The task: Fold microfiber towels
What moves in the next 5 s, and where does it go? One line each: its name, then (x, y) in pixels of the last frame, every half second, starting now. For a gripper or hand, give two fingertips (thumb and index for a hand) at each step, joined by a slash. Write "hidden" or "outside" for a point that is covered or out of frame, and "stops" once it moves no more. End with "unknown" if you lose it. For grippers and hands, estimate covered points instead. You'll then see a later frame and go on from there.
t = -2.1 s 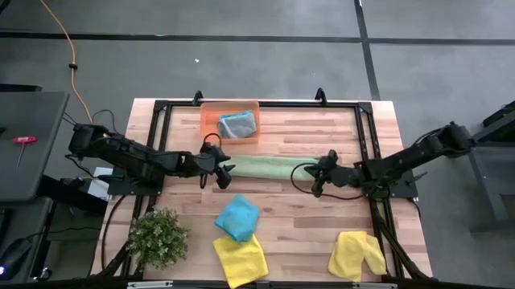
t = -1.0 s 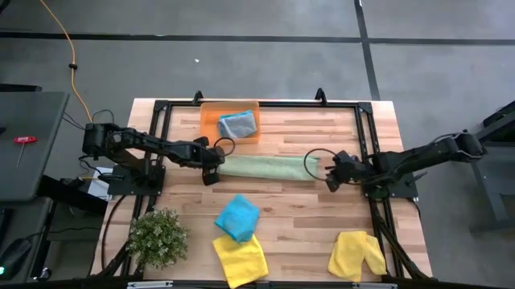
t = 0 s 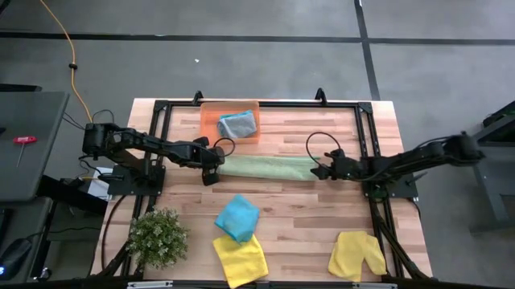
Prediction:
light green microfiber towel: (268, 167) (268, 167) (271, 166) (292, 165) (292, 161) (280, 163) (273, 166) (268, 168) stops
robot's left gripper: (213, 164)/(213, 164) (213, 164)/(213, 164) (220, 168)/(220, 168) (232, 166)/(232, 166) (242, 158)/(242, 158) (244, 169)/(244, 169) (248, 170)/(248, 170) (242, 169)/(242, 169) (232, 169)/(232, 169) (234, 184)/(234, 184) (241, 182)/(241, 182)
robot's right gripper: (311, 171)/(320, 170) (304, 169)/(314, 168) (314, 167)/(315, 167) (342, 163)/(342, 163) (330, 151)/(330, 151) (307, 152)/(307, 152) (288, 157)/(288, 157) (280, 165)/(280, 165) (280, 161)/(280, 161) stops

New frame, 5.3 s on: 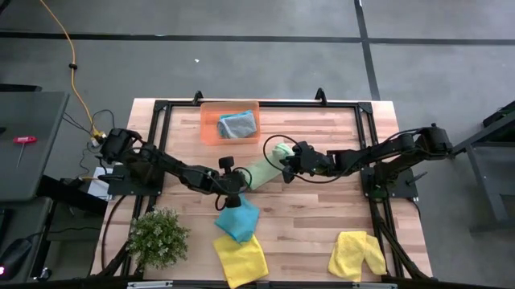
robot's left gripper: (243, 180)/(243, 180) (240, 175)/(240, 175) (239, 170)/(239, 170) (238, 164)/(238, 164) (241, 149)/(241, 149) (243, 166)/(243, 166) (241, 194)/(241, 194) (254, 184)/(254, 184) (262, 189)/(262, 189) (254, 183)/(254, 183) (250, 167)/(250, 167)
robot's right gripper: (281, 160)/(281, 160) (281, 159)/(281, 159) (281, 158)/(281, 158) (282, 154)/(282, 154) (285, 146)/(285, 146) (284, 148)/(284, 148) (282, 152)/(282, 152) (281, 153)/(281, 153) (281, 154)/(281, 154) (285, 162)/(285, 162) (290, 168)/(290, 168)

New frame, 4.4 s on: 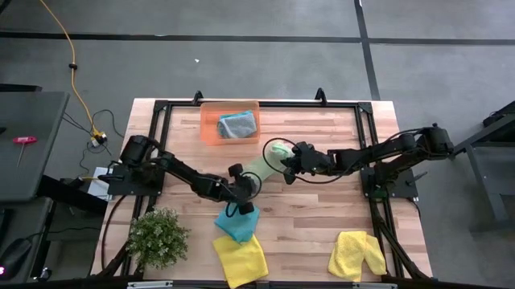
light green microfiber towel: (266, 166) (268, 160) (268, 155) (265, 154) (263, 153) (261, 152) (260, 151) (253, 152) (250, 151) stops
robot's left gripper: (255, 185)/(255, 185) (251, 169)/(251, 169) (251, 172)/(251, 172) (231, 162)/(231, 162) (230, 161)/(230, 161) (224, 161)/(224, 161) (224, 162)/(224, 162) (231, 159)/(231, 159) (232, 159)/(232, 159) (231, 158)/(231, 158) (228, 155)/(228, 155)
robot's right gripper: (282, 161)/(282, 161) (290, 167)/(291, 167) (288, 155)/(288, 155) (287, 144)/(287, 144) (287, 145)/(287, 145) (287, 145)/(287, 145) (287, 144)/(287, 144) (274, 145)/(274, 145) (251, 149)/(251, 149) (241, 153)/(241, 153) (239, 151)/(245, 147)

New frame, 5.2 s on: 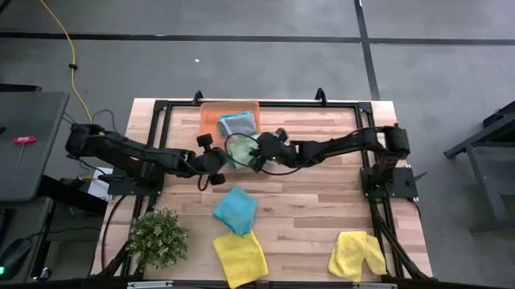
light green microfiber towel: (247, 151) (248, 151) (249, 151) (249, 151) (249, 150) (251, 151) (254, 155) stops
robot's left gripper: (226, 154)/(226, 154) (236, 156)/(236, 156) (246, 160)/(246, 160) (247, 156)/(247, 156) (250, 158)/(250, 158) (248, 161)/(248, 161) (248, 170)/(248, 170) (243, 164)/(243, 164) (235, 154)/(235, 154) stops
robot's right gripper: (251, 148)/(258, 141) (278, 152)/(284, 146) (277, 148)/(280, 144) (275, 151)/(275, 151) (271, 152)/(271, 152) (260, 147)/(260, 147) (270, 157)/(270, 157) (274, 157)/(274, 157) (285, 147)/(285, 146) (282, 158)/(290, 152) (274, 158)/(283, 155)

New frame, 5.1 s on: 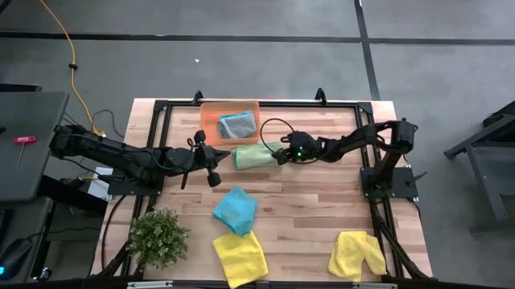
light green microfiber towel: (257, 156) (257, 156) (257, 156) (257, 156) (258, 156) (258, 156) (257, 156) (255, 155) (253, 153) (250, 146) (247, 138)
robot's left gripper: (231, 153)/(231, 153) (231, 153)/(231, 153) (231, 153)/(231, 153) (229, 151)/(230, 154) (213, 137)/(219, 146) (191, 131)/(197, 138) (192, 132)/(198, 140) stops
robot's right gripper: (273, 158)/(282, 155) (272, 157)/(281, 154) (273, 156)/(282, 153) (273, 156)/(282, 153) (273, 156)/(282, 153) (273, 156)/(282, 153) (278, 154)/(283, 153) (279, 152)/(279, 152) (270, 143)/(270, 143) (251, 139)/(251, 139) (247, 113)/(247, 113)

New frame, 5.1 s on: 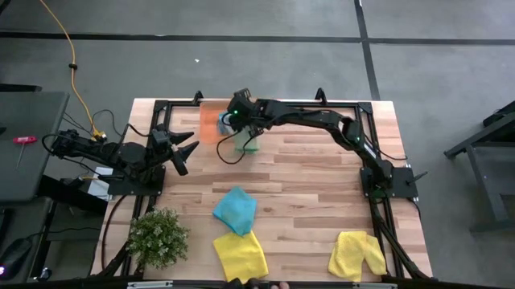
light green microfiber towel: (246, 136) (244, 126) (244, 121) (244, 120) (245, 113) stops
human hand: (267, 287)/(274, 285) (261, 285)/(263, 271) (258, 283)/(257, 265) (257, 285)/(253, 264) outside outside outside outside outside outside outside
robot's left gripper: (195, 134)/(200, 142) (195, 134)/(200, 142) (195, 134)/(200, 142) (195, 134)/(200, 142) (195, 134)/(200, 143) (198, 136)/(202, 145) (227, 152)/(230, 164) (236, 156)/(238, 168) (253, 178)/(253, 191) (241, 221)/(234, 233) (247, 230)/(238, 238)
robot's right gripper: (244, 111)/(244, 111) (246, 95)/(246, 95) (247, 105)/(247, 105) (245, 107)/(243, 99) (263, 107)/(264, 95) (288, 138)/(293, 127) (295, 156)/(298, 144) stops

